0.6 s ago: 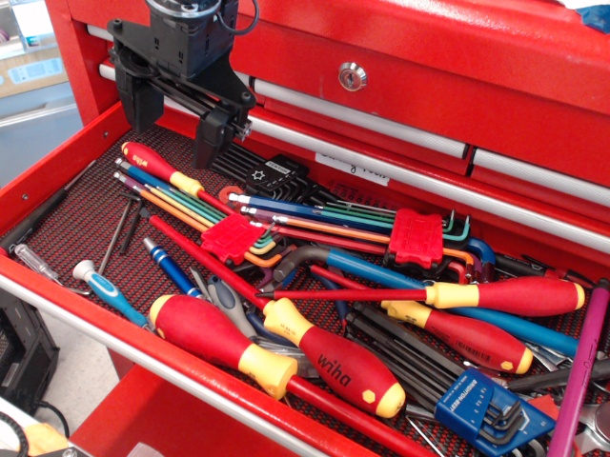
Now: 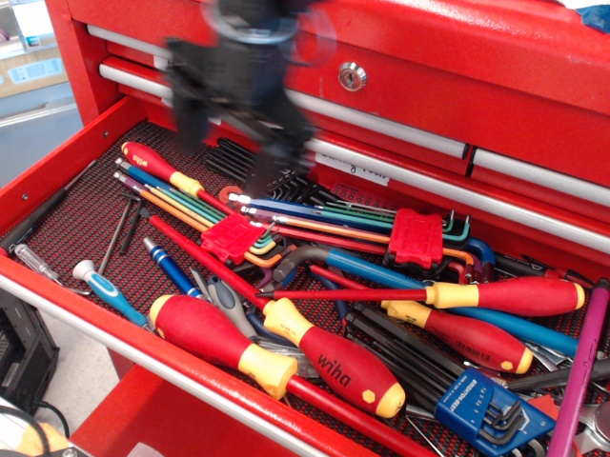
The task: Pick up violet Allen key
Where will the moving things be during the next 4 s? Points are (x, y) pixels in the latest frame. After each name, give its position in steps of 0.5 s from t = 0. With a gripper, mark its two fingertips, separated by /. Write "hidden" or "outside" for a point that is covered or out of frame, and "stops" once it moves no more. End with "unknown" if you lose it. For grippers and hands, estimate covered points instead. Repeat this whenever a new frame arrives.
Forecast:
violet Allen key: (579, 375) (579, 375) (579, 375) (579, 375) (579, 375) (579, 377) (563, 377) (531, 366) (511, 360)
red and yellow screwdriver: (473, 296) (473, 296) (473, 296) (473, 296) (473, 296) (473, 296) (466, 295) (450, 293) (440, 291)
black robot gripper: (189, 150)/(256, 193) (367, 201)/(433, 243) (546, 252)/(608, 293) (553, 318)/(608, 360) (536, 354)/(607, 395) (516, 374)/(599, 412) (518, 378)/(579, 405) (502, 351)/(550, 371) (493, 335)/(532, 350)

